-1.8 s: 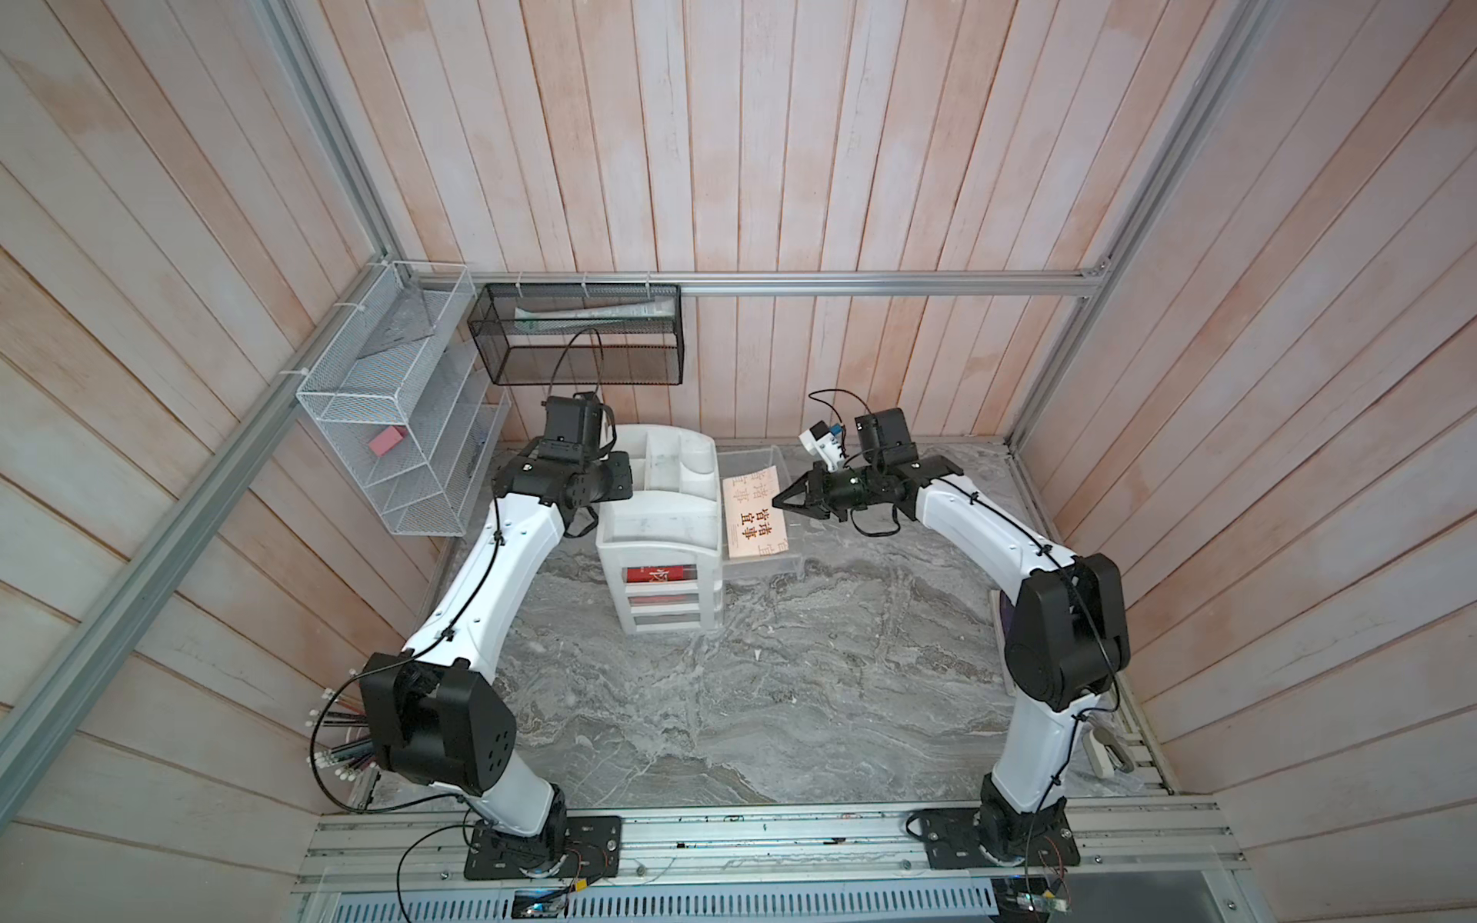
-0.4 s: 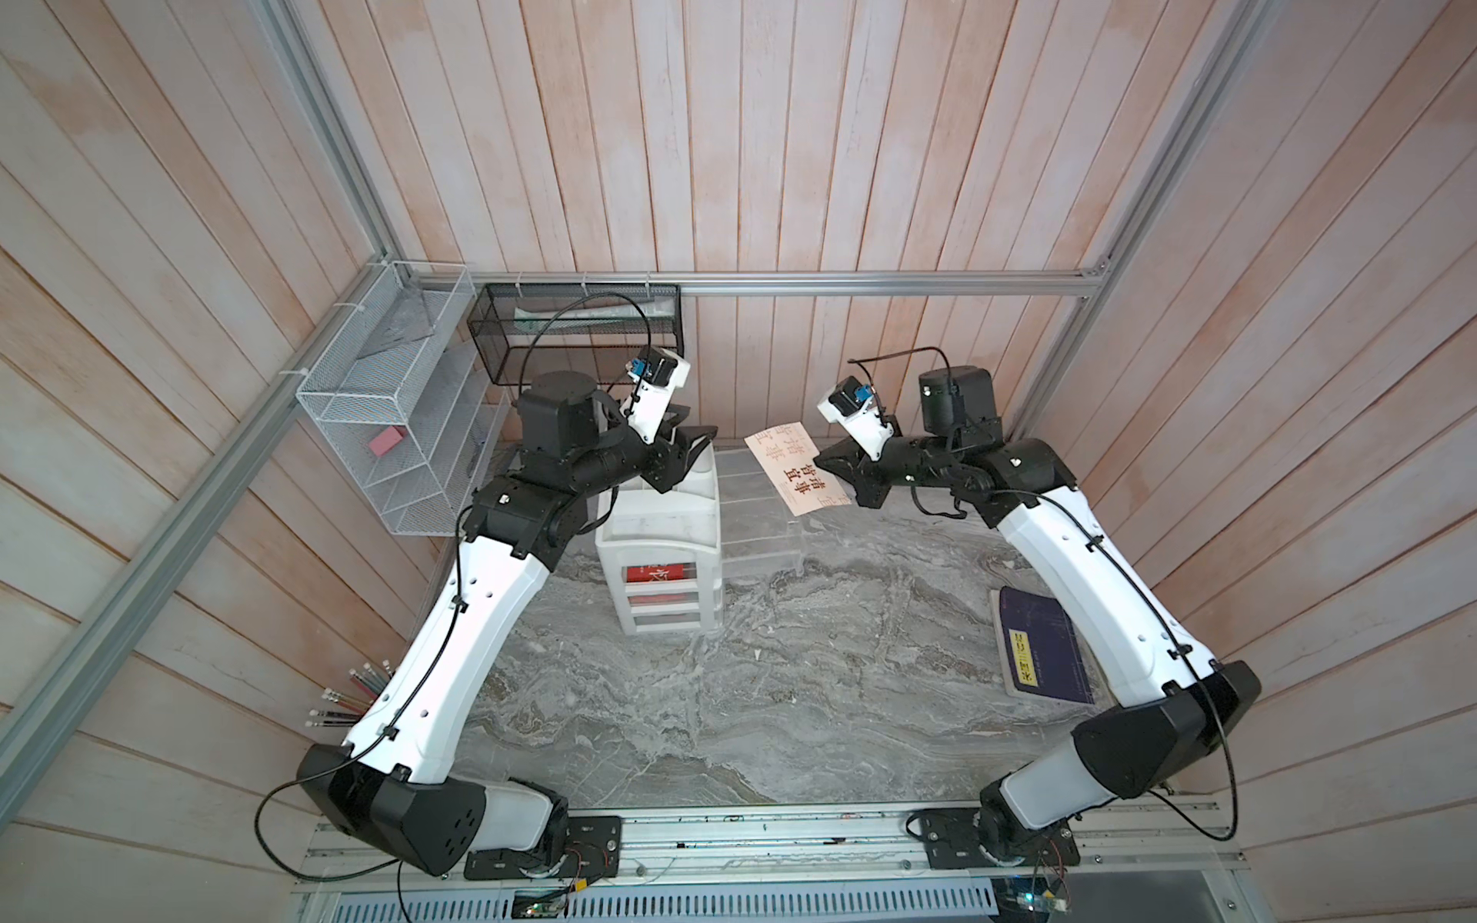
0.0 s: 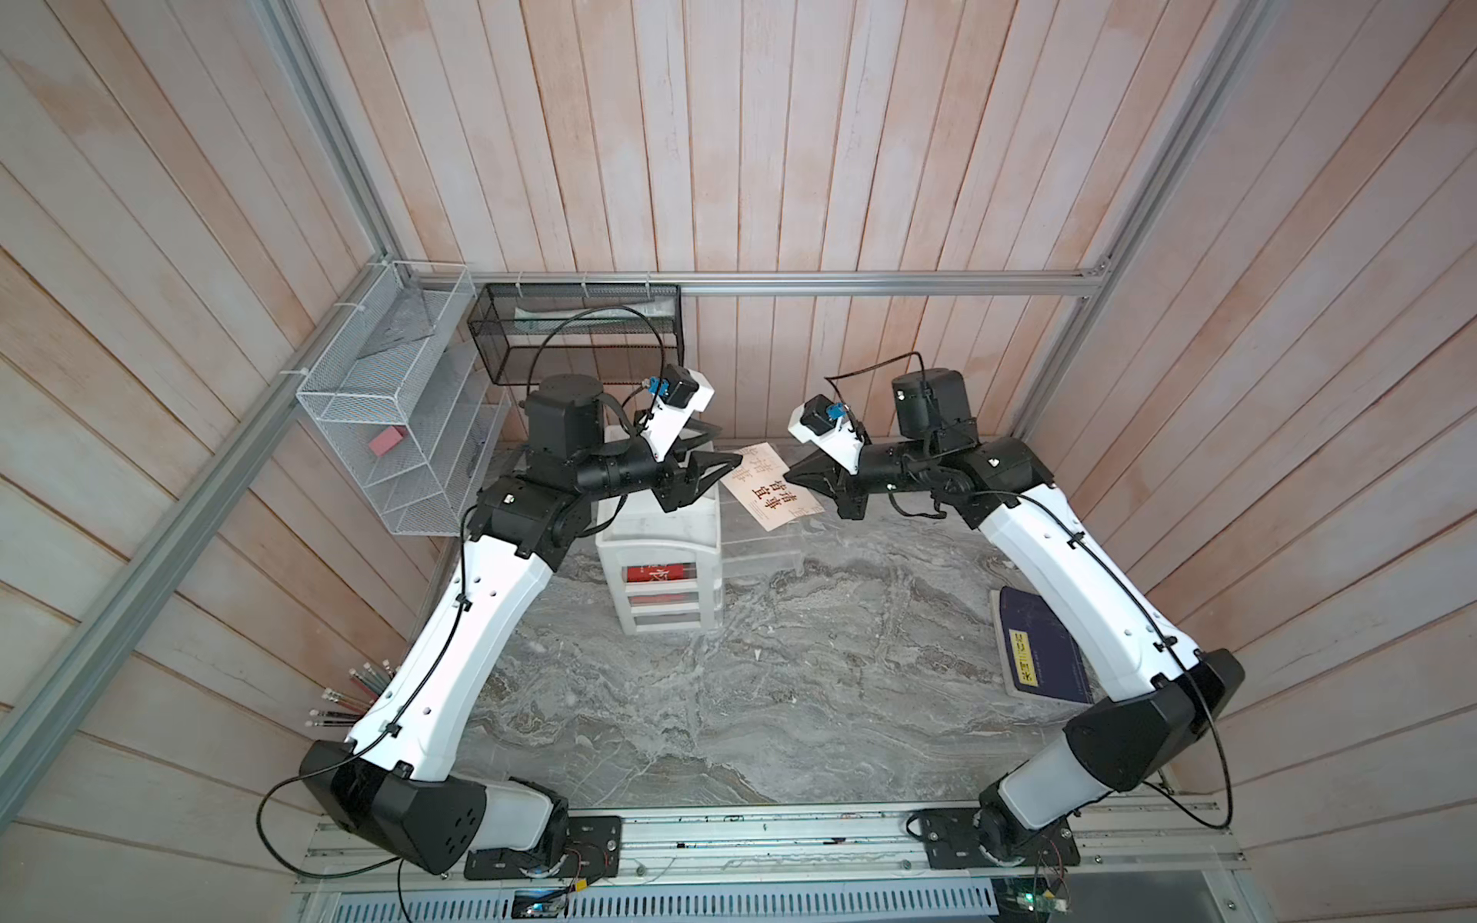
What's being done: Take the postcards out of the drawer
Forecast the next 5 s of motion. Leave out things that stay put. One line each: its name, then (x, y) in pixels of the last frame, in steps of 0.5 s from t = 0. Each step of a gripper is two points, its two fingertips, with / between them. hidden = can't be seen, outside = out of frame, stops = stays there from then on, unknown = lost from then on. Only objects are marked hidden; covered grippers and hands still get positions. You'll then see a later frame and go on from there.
pale pink postcard with red characters: (771, 487) (757, 496) (757, 496) (754, 493) (755, 464) (762, 448) (766, 448) (768, 448) (768, 447) (768, 441) (796, 415)
robot's left gripper: (721, 432)/(739, 459) (731, 446)/(748, 475) (743, 469)/(748, 478) (747, 474)/(747, 474) (746, 454)/(746, 454) (747, 421)/(747, 421) (746, 423)/(746, 423) (747, 428)/(747, 428) (743, 430)/(743, 430) (735, 426)/(736, 426) (719, 422)/(732, 424)
robot's right gripper: (786, 476)/(787, 476) (770, 485)/(770, 484) (770, 486)/(770, 486) (770, 486)/(770, 484) (811, 447)/(820, 431) (841, 457)/(848, 451) (807, 453)/(806, 450) (793, 450)/(791, 447) (790, 451)/(788, 449) (791, 443)/(791, 443) (818, 421)/(818, 421)

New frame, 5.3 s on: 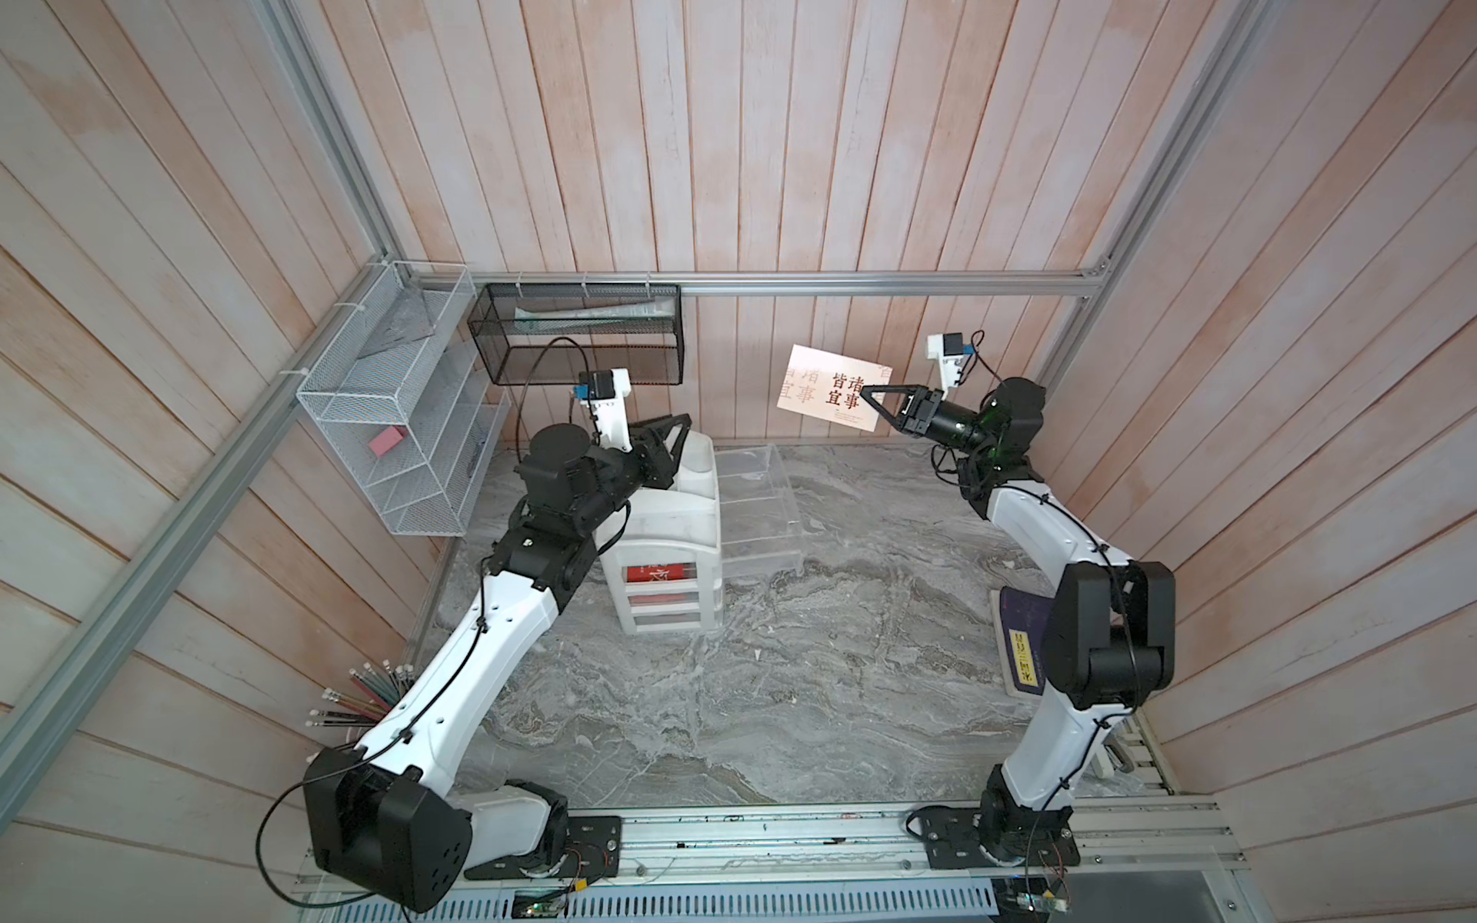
pale pink postcard with red characters: (833, 388) (825, 417) (806, 452) (773, 496) stops
robot's left gripper: (673, 418)/(688, 419) (631, 444)/(650, 443) (617, 455)/(635, 453) (616, 456)/(634, 454) (614, 464)/(634, 461) (608, 472)/(632, 468) (602, 473)/(628, 468) (599, 478)/(620, 474) (602, 479)/(619, 477) (604, 480)/(617, 479) (596, 479)/(600, 479)
robot's right gripper: (861, 391)/(861, 391) (854, 407)/(854, 407) (813, 454)/(813, 454) (791, 491)/(791, 492) (789, 485)/(792, 488) (797, 478)/(804, 484) (829, 478)/(838, 485) (840, 468)/(848, 473) (802, 492)/(810, 496) (784, 492)/(791, 496) (769, 491)/(777, 494)

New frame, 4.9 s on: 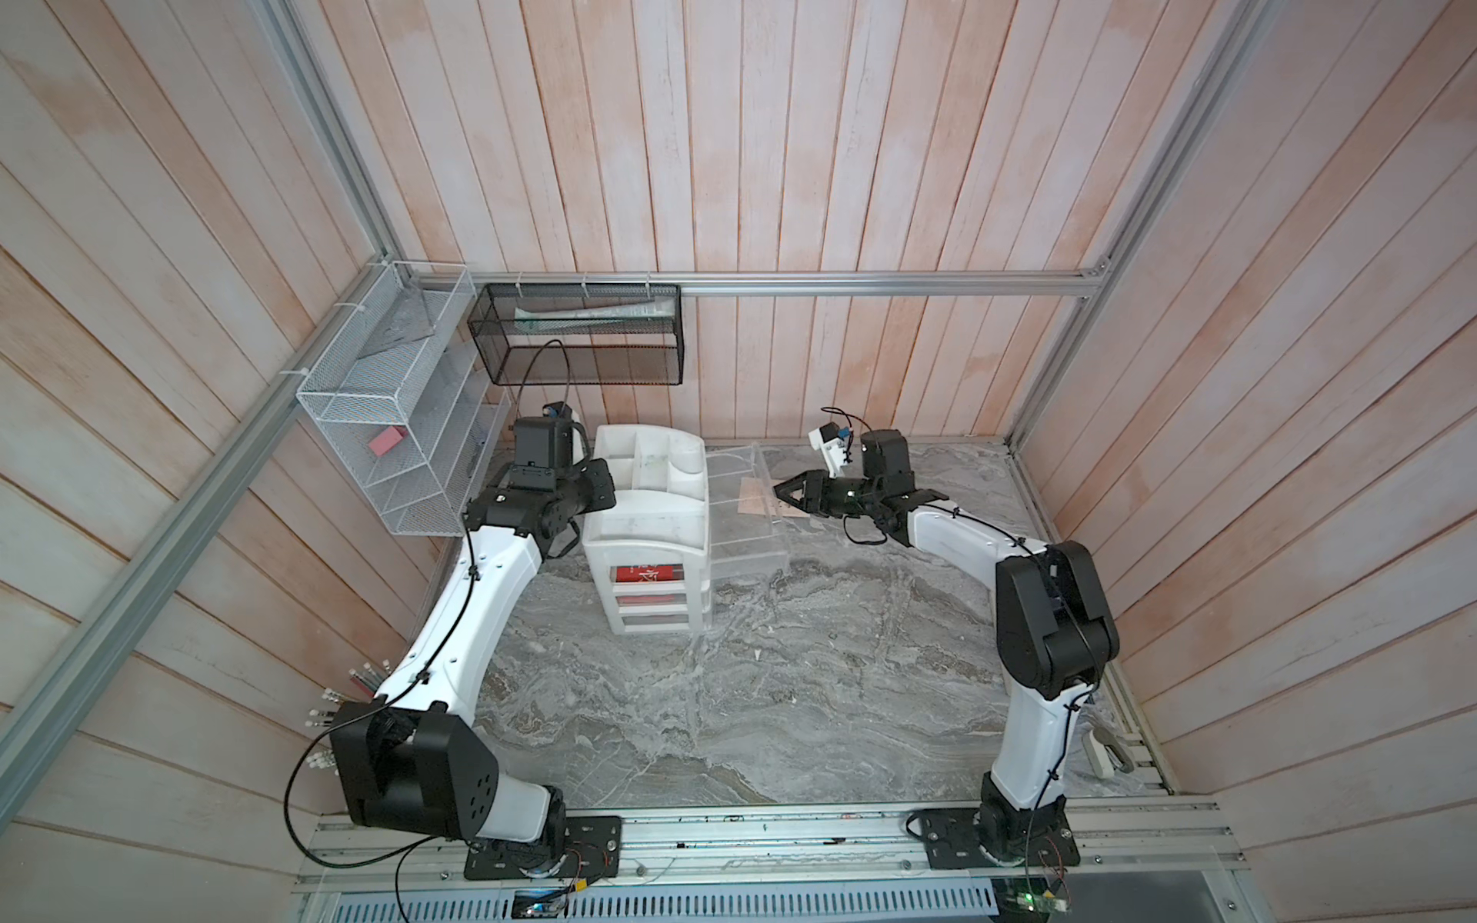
clear plastic drawer: (734, 512) (730, 512) (726, 514) (713, 517) (694, 516) (662, 515) stops
robot's right gripper: (772, 491)/(779, 494) (767, 490)/(774, 493) (773, 523)/(781, 526) (759, 537)/(767, 540) (746, 521)/(754, 523) (713, 509)/(720, 509) (723, 521)/(730, 522) (752, 529)/(759, 533) (742, 539)/(747, 548) (727, 534)/(728, 543) (717, 530)/(717, 540)

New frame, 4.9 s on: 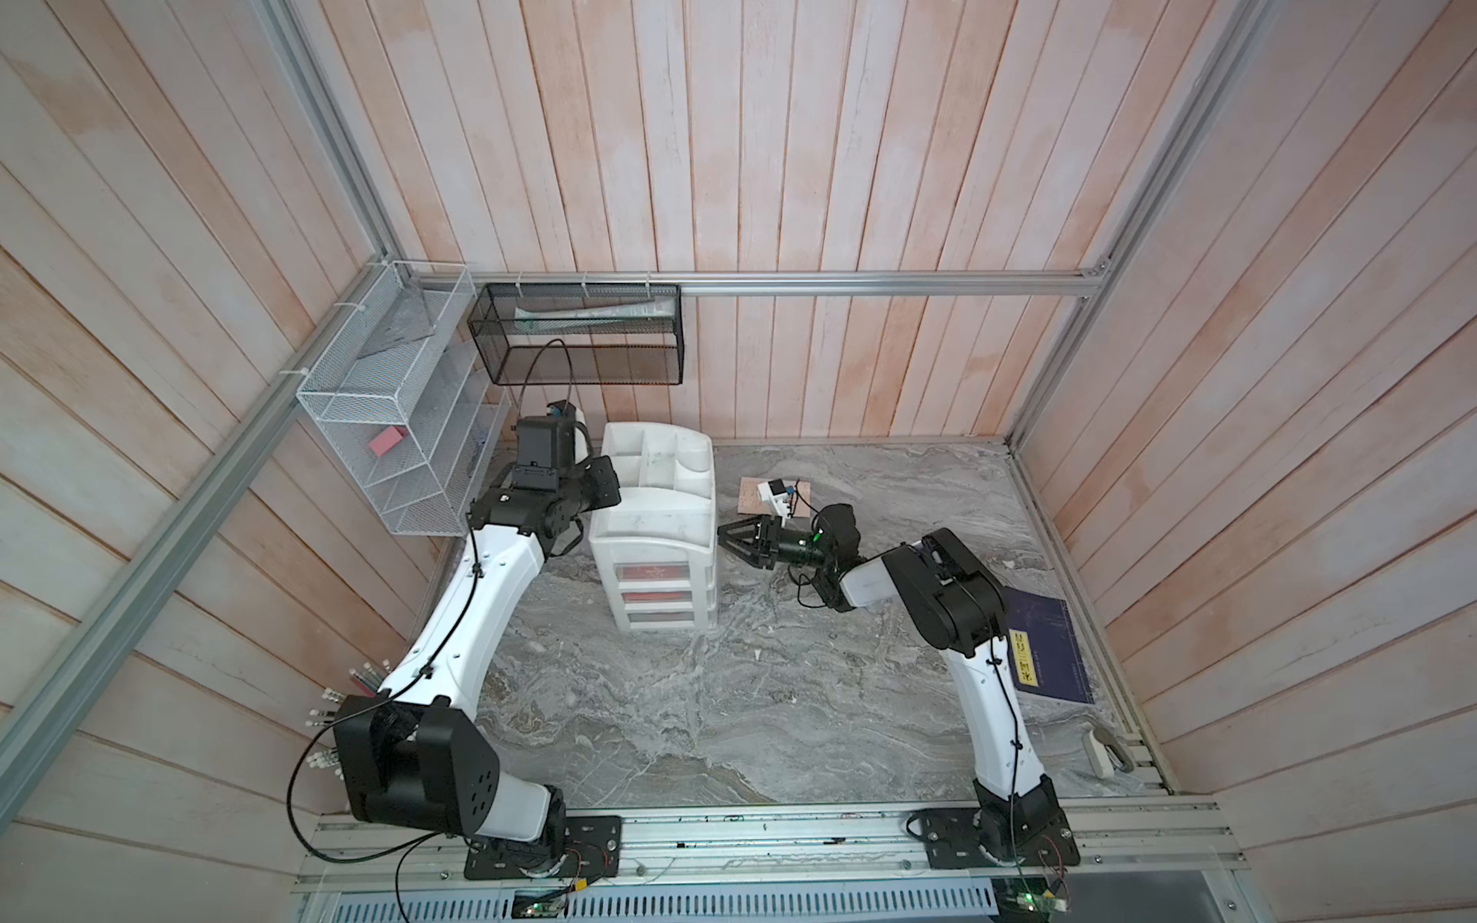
red postcard: (653, 556) (653, 556) (653, 556) (655, 556) (662, 556) (662, 556) (662, 556) (679, 558) (691, 558) stops
clear plastic drawer: (662, 540) (662, 540) (663, 540) (667, 540) (679, 540) (679, 540) (679, 540) (695, 540) (707, 540) stops
robot's right gripper: (717, 531)/(717, 540) (710, 531)/(710, 542) (711, 531)/(709, 542) (719, 533)/(715, 544) (730, 535)/(726, 545) (729, 538)/(730, 545) (730, 538)/(733, 545) (749, 538)/(753, 545) (775, 537)/(778, 542) (782, 531)/(788, 538) (759, 533)/(765, 541)

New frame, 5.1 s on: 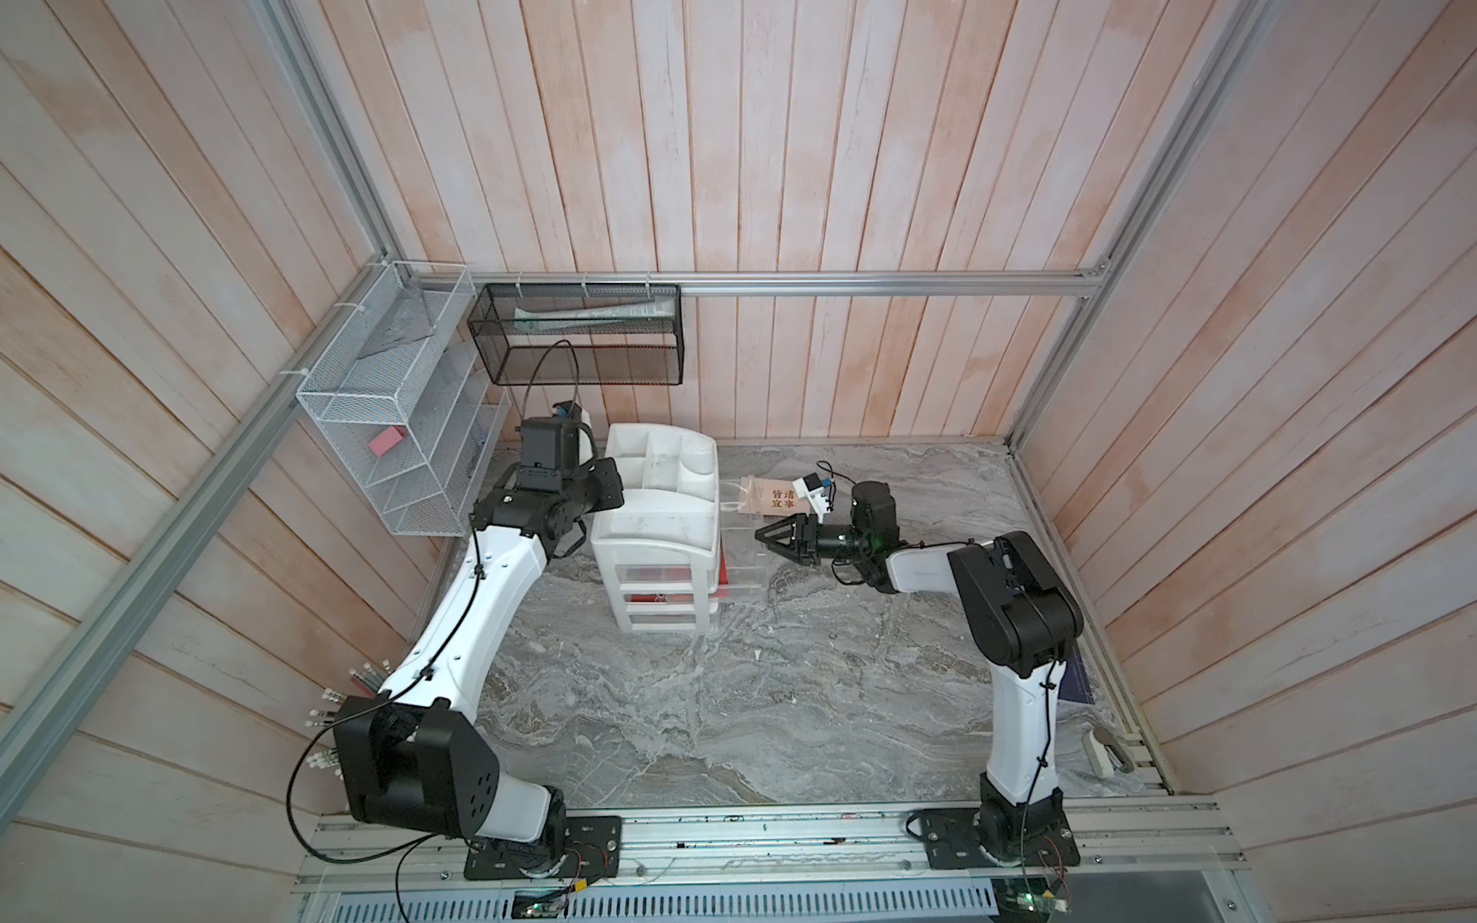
clear plastic drawer: (711, 540) (702, 540) (706, 540) (715, 540) (727, 540) (736, 541) stops
robot's right gripper: (756, 535)/(762, 542) (750, 534)/(753, 540) (755, 535)/(758, 542) (762, 534)/(766, 542) (773, 534)/(777, 542) (784, 534)/(788, 542) stops

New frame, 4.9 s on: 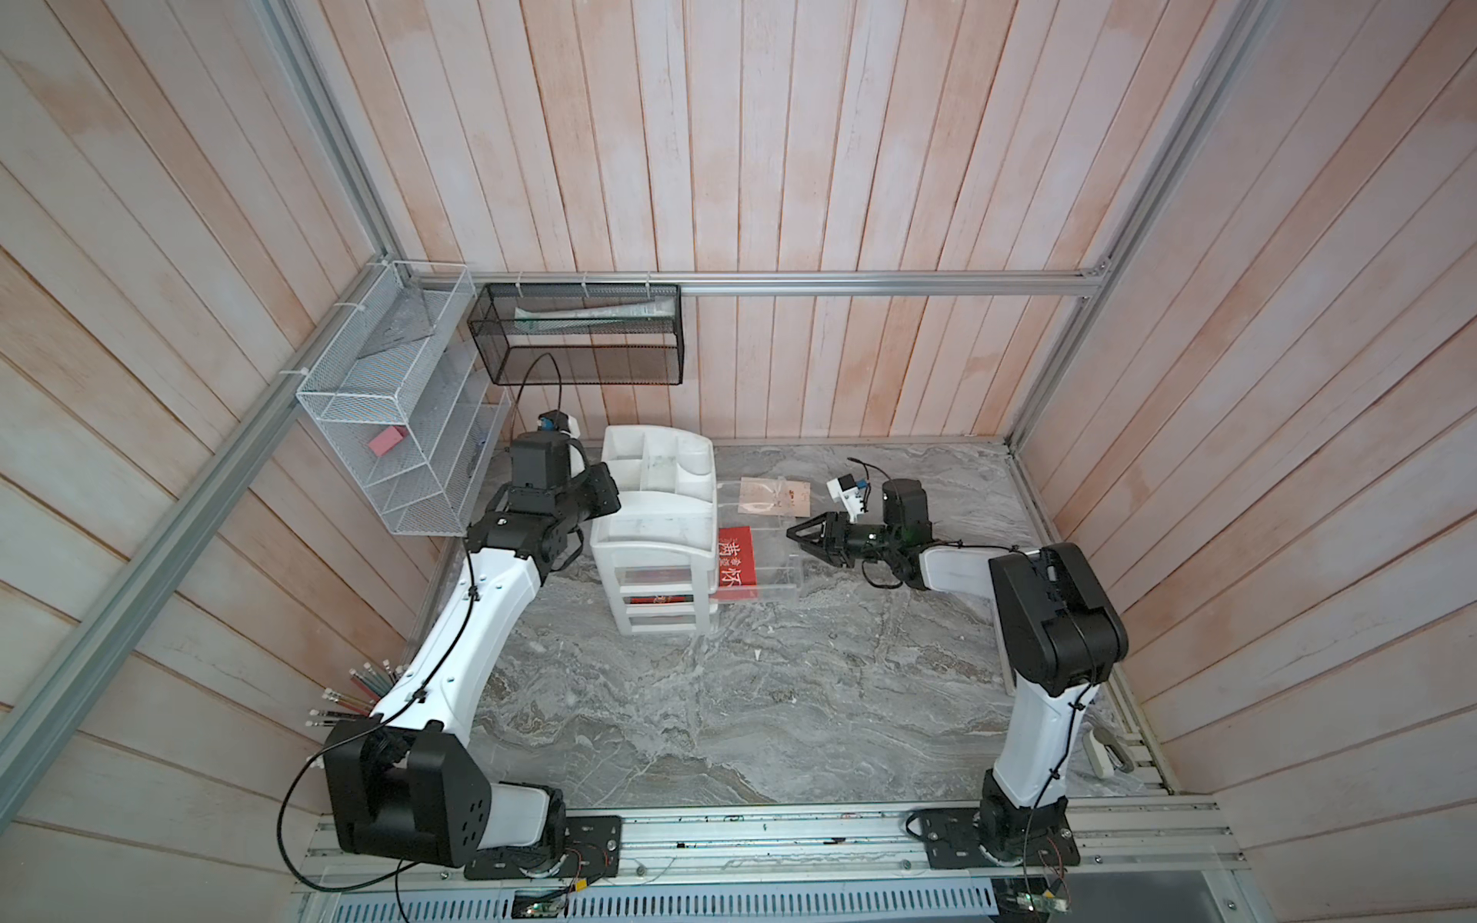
robot's right gripper: (788, 533)/(795, 542) (806, 501)/(816, 508) (771, 478)/(785, 483) (739, 521)/(757, 523) (734, 545)/(754, 546) (733, 550)/(753, 551) stops

